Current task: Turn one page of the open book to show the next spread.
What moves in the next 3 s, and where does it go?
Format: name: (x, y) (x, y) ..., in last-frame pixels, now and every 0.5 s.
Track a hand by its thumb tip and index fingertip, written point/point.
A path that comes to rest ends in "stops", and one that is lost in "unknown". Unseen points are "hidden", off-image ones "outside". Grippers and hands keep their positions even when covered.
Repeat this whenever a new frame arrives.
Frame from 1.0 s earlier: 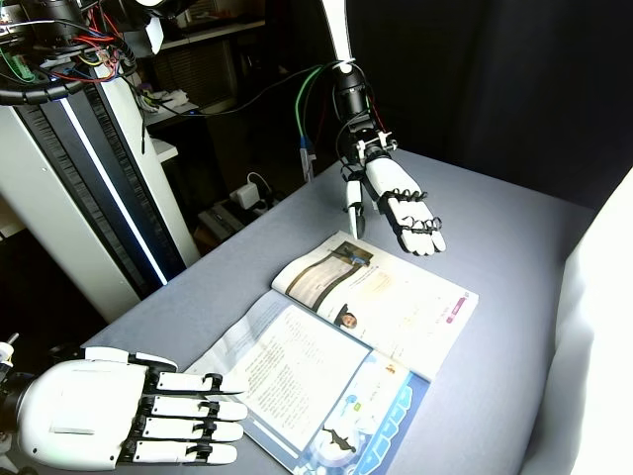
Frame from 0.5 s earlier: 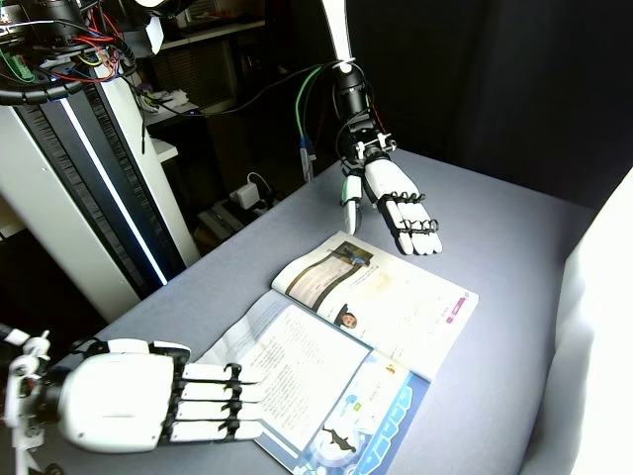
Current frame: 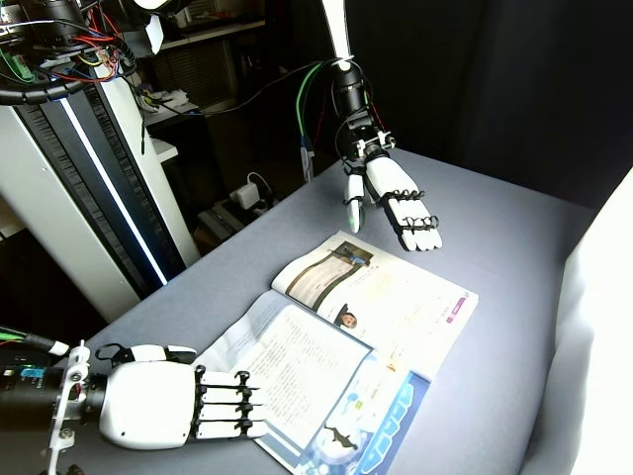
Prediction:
printed book page: (310, 384) (337, 360) (377, 309) (379, 294) (372, 304) stops
left robot hand: (195, 354)/(265, 381) (235, 322)/(304, 338) (291, 266)/(353, 264) (307, 202)/(360, 173) (276, 181)/(322, 139) (236, 223)/(301, 215) (207, 272)/(289, 277)
right robot hand: (355, 232)/(411, 249) (359, 229)/(413, 246) (358, 230)/(411, 246) (358, 229)/(410, 245) (360, 223)/(408, 245) (363, 199)/(422, 212) (344, 199)/(414, 206)

